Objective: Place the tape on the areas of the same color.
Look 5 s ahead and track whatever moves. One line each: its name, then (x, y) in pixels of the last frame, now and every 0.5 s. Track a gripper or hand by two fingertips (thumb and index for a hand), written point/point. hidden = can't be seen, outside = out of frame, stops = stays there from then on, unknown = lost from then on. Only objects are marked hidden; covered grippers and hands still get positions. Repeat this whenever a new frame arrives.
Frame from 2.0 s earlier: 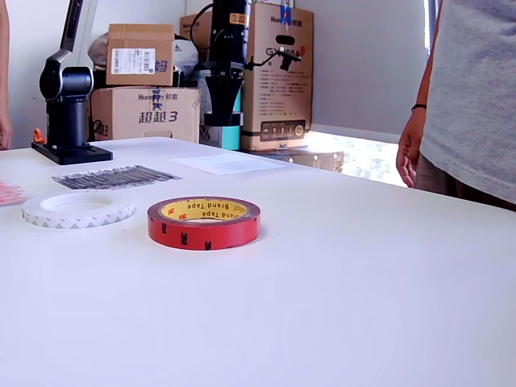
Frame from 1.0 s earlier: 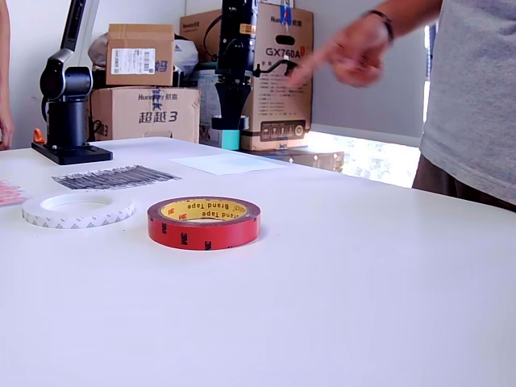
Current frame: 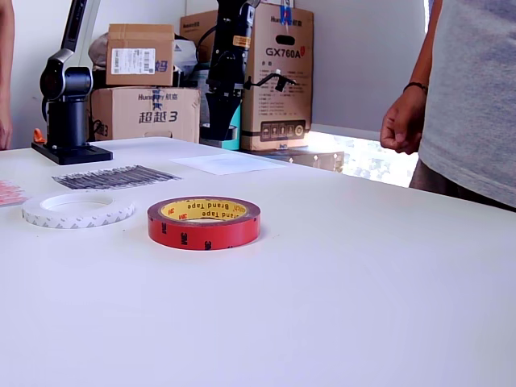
black tape roll: (218, 133) (186, 110) (158, 101) (136, 110) (113, 119) (100, 131) (102, 146) (103, 160) (105, 159) stops
robot gripper: (216, 140)/(218, 137) (181, 117)/(186, 114) (151, 106)/(157, 104) (127, 117)/(134, 114) (104, 127)/(111, 124) (90, 139)/(97, 137) (91, 155)/(98, 152) (93, 170)/(100, 167) (95, 169)/(102, 166) stops
hand on the right: (398, 142)/(395, 149) (410, 149)/(411, 156) (418, 153)/(420, 159) (417, 152)/(420, 158) (417, 151)/(420, 158) (416, 151)/(420, 158) (414, 153)/(418, 160) stops

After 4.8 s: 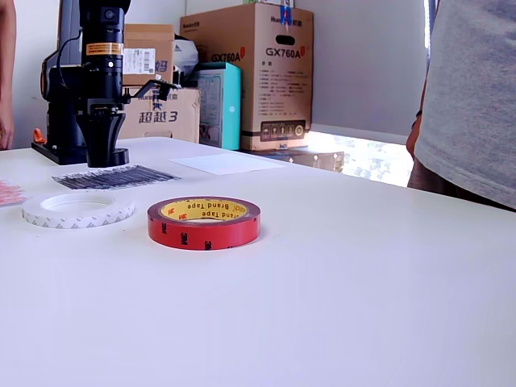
black tape roll: (108, 157) (109, 166) (109, 166) (109, 168) (109, 173) stops
robot gripper: (98, 167)/(104, 164) (98, 177)/(105, 173) (98, 177)/(105, 173) (98, 177)/(106, 173) (98, 177)/(107, 173) (101, 164)/(111, 161) (114, 134)/(123, 133) (127, 139)/(137, 139) (137, 153)/(150, 152) (146, 164)/(159, 162) (154, 175)/(169, 172)

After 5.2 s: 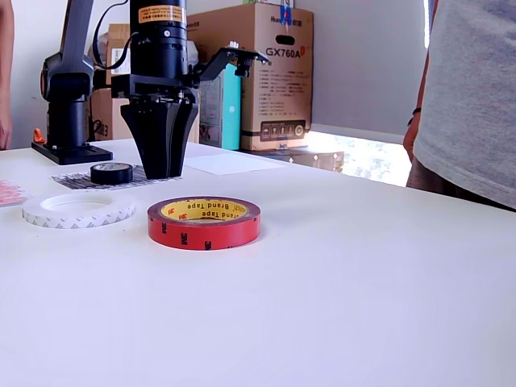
red tape roll: (204, 223) (204, 223) (204, 223) (204, 223) (202, 220) (201, 219) (199, 219) (198, 219) (193, 215) (198, 176) (156, 120)
robot gripper: (157, 179)/(173, 177) (173, 181)/(188, 178) (198, 183)/(210, 180) (198, 183)/(210, 180) (204, 207)/(215, 202) (207, 206)/(217, 201) (210, 205)/(218, 200) (211, 205)/(218, 200) (206, 203)/(214, 198) (209, 166)/(216, 163) (170, 113)/(180, 111)
hand on the left: (2, 145)/(6, 148) (2, 145)/(6, 148) (2, 145)/(6, 148) (2, 145)/(7, 148) (2, 145)/(7, 148) (1, 145)/(6, 149) (1, 145)/(5, 149) (13, 144)/(19, 146) (22, 135)/(32, 139) (4, 134)/(8, 141) (1, 141)/(3, 146)

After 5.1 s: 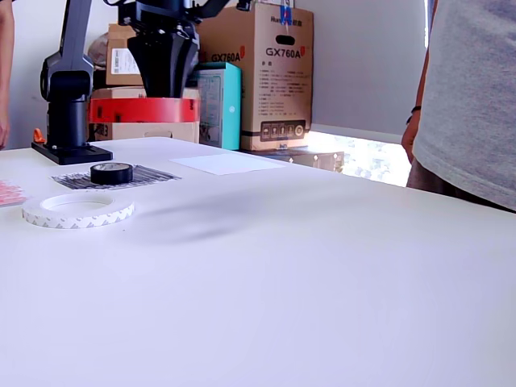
red tape roll: (144, 110) hidden hidden hidden (3, 115) (8, 90) hidden hidden (1, 175) stops
robot gripper: (159, 103)/(169, 102) outside outside outside (3, 108)/(8, 109) (12, 92)/(22, 93) (5, 131)/(10, 132) (0, 164)/(0, 164) (0, 171)/(0, 169) stops

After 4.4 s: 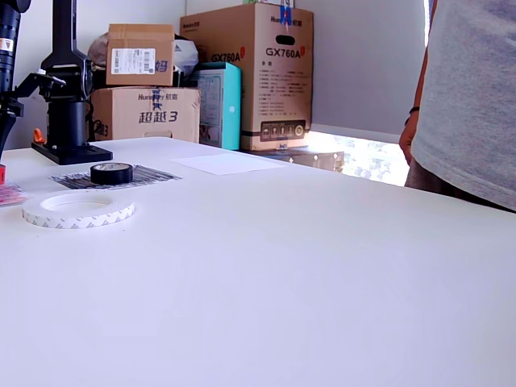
red tape roll: (1, 174) (1, 176) (2, 179) (2, 179) (2, 175) (2, 186) stops
robot gripper: (0, 169)/(0, 168) (0, 171)/(1, 170) (0, 172)/(2, 171) (0, 172)/(3, 170) (0, 167)/(1, 166) (5, 165)/(7, 164) (30, 152)/(40, 152) (34, 170)/(48, 169) (81, 169)/(94, 168) (94, 169)/(110, 167) (86, 170)/(106, 168)

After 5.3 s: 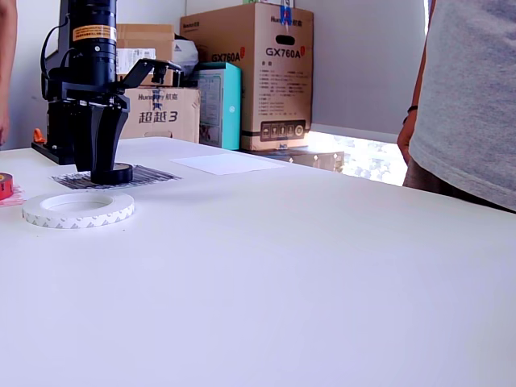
white tape roll: (78, 210) (75, 214) (75, 214) (75, 214) (74, 214) (71, 212) (115, 179) (193, 158) (234, 136) (226, 119) (218, 130)
robot gripper: (85, 171)/(105, 170) (71, 194)/(92, 193) (76, 199)/(96, 195) (81, 203)/(100, 198) (85, 205)/(103, 199) (87, 204)/(103, 199) (131, 172)/(145, 169) (201, 153)/(208, 150) (234, 133)/(236, 130) (224, 117)/(225, 115) (216, 127)/(218, 125)

